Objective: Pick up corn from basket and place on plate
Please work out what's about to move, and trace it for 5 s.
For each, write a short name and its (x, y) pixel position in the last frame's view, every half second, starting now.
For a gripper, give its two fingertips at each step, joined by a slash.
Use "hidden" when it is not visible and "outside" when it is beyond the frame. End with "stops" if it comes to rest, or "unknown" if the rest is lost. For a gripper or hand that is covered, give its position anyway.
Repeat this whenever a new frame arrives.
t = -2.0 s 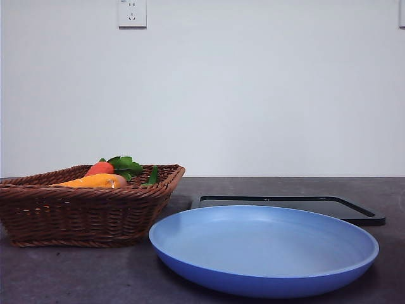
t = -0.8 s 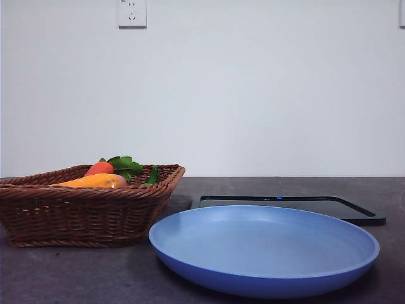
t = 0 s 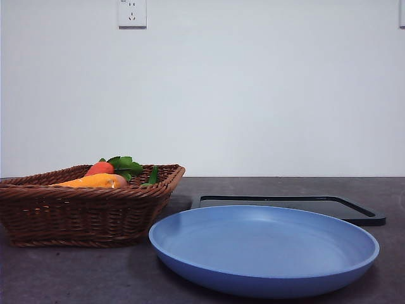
blue plate: (264, 250) (264, 250) (264, 250) (264, 250) (266, 249) (272, 247) (278, 251) (302, 166) (314, 118) (316, 99) (314, 96)
left gripper: outside outside outside outside outside outside outside (2, 49)/(19, 43) (43, 121)/(76, 120) (58, 193)/(90, 198) (67, 204)/(91, 208)
right gripper: outside outside (368, 109)/(395, 131) (333, 199)/(359, 214) (331, 231)/(348, 240) (340, 244)/(347, 247) (344, 230)/(350, 234) (370, 143)/(376, 147) (383, 98)/(389, 103) (385, 80)/(391, 85) (382, 77)/(388, 83)

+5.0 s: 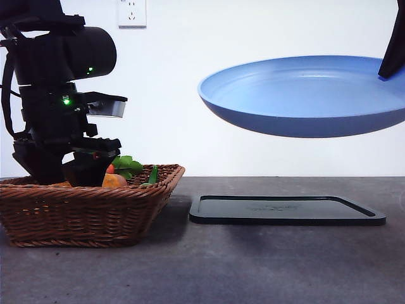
blue plate: (315, 96) (312, 102) (274, 144) (259, 159) (258, 160) (277, 167) (279, 178) (277, 194) (277, 197) stops
orange-yellow corn cob: (82, 191) (87, 164) (182, 110) (230, 123) (244, 142) (279, 159) (280, 175) (278, 189) stops
left gripper: (66, 205)/(90, 210) (80, 166)/(104, 174) (171, 119)/(202, 115) (212, 130)/(251, 123) (223, 125)/(264, 108) (227, 83)/(267, 55) (225, 74)/(266, 44) (226, 74)/(267, 43) (227, 73)/(267, 43) (229, 71)/(263, 46) (242, 59)/(247, 56)
right gripper: (382, 77)/(388, 82) (380, 83)/(385, 88) (340, 137)/(345, 141) (325, 156)/(330, 160) (324, 155)/(329, 159) (339, 161)/(343, 164) (331, 176)/(334, 179) (327, 189)/(331, 192) (339, 130)/(354, 139) (359, 36)/(380, 52) (380, 27)/(386, 29)

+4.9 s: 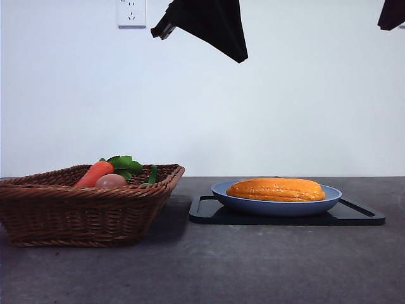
left gripper: (241, 62)/(246, 60) (252, 36)/(256, 33) outside outside outside outside outside outside outside outside outside
right gripper: (380, 27)/(385, 29) (381, 28)/(386, 30) (374, 27)/(379, 29) (354, 20)/(358, 23) (336, 7)/(340, 10) outside outside outside outside outside outside

